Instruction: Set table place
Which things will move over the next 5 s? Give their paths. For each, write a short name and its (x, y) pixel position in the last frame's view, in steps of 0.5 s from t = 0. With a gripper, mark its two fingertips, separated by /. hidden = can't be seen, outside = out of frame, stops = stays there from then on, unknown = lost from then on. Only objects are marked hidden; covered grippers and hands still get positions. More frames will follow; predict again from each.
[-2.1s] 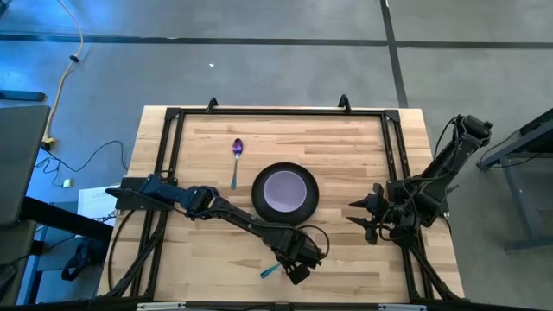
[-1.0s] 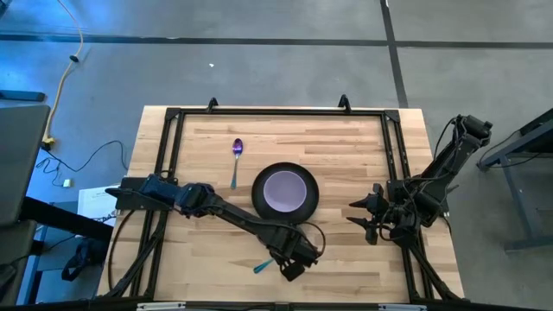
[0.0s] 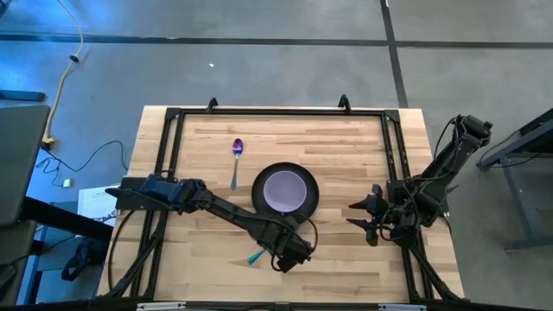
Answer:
iridescent metal fork: (272, 245) hidden hidden hidden (296, 217) (311, 233) (310, 252) (295, 260) (276, 262) (257, 264) (246, 243)
robot's left gripper: (274, 243)/(274, 243) (271, 240)/(271, 240) (280, 232)/(280, 232) (291, 228)/(291, 228) (298, 223)/(298, 223) (312, 236)/(312, 236) (311, 251)/(311, 251) (297, 270)/(297, 270) (291, 263)/(291, 263) (278, 270)/(278, 270) (215, 251)/(215, 251)

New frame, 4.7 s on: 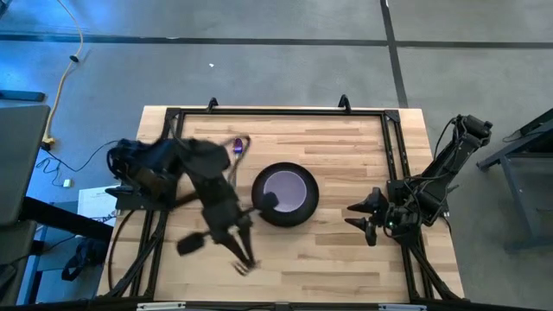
iridescent metal fork: (249, 264) (244, 228) (239, 192) (245, 170) (247, 159) (243, 171) (242, 186) (241, 194) (239, 202) stops
robot's left gripper: (253, 268)/(253, 268) (219, 231)/(219, 231) (239, 196)/(239, 196) (252, 170)/(252, 170) (247, 157)/(247, 157) (247, 176)/(247, 176) (243, 186)/(243, 186) (241, 199)/(241, 199) stops
robot's right gripper: (345, 219)/(347, 209) (340, 207)/(343, 198) (335, 200)/(339, 192) (334, 198)/(339, 190) (334, 199)/(339, 190) (334, 201)/(338, 192) (334, 204)/(338, 194) (334, 204)/(338, 194) (334, 205)/(338, 195) (334, 207)/(338, 197) (335, 210)/(337, 200)

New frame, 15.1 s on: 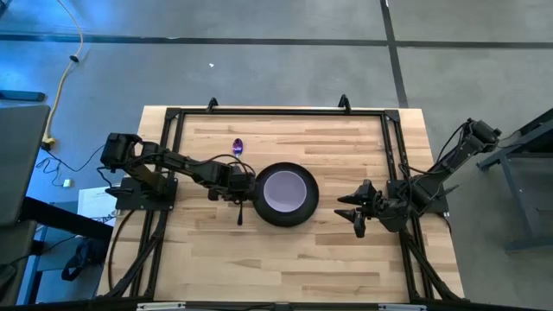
robot's left gripper: (241, 198)/(245, 198) (241, 198)/(245, 198) (239, 193)/(243, 193) (235, 171)/(239, 172) (222, 153)/(226, 154) (216, 139)/(220, 140) (223, 142)/(227, 143) (229, 149)/(233, 150) (230, 150)/(238, 153) (232, 156)/(240, 159) (234, 162)/(241, 164)
robot's right gripper: (334, 211)/(337, 201) (334, 211)/(337, 201) (334, 211)/(337, 200) (334, 211)/(337, 201) (333, 211)/(336, 201) (327, 193)/(331, 185) stops

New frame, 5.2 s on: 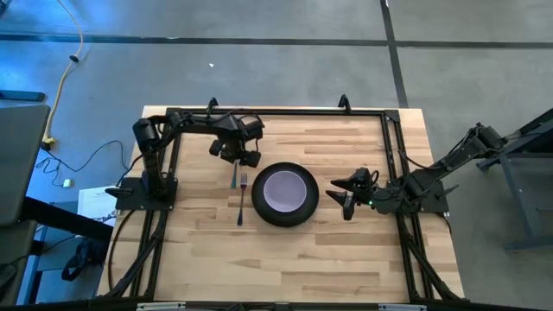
iridescent purple spoon: (236, 162) (238, 162) (239, 162) (239, 162) (239, 161) (240, 156) (251, 143) (258, 142) (263, 155) (265, 171) (266, 186)
robot's left gripper: (233, 162)/(241, 165) (234, 163)/(241, 165) (239, 164)/(240, 164) (239, 163)/(239, 163) (239, 160)/(239, 160) (239, 157)/(239, 157) (250, 142)/(250, 142) (257, 141)/(257, 141) (263, 156)/(263, 156) (265, 172)/(265, 172) (267, 188)/(267, 188)

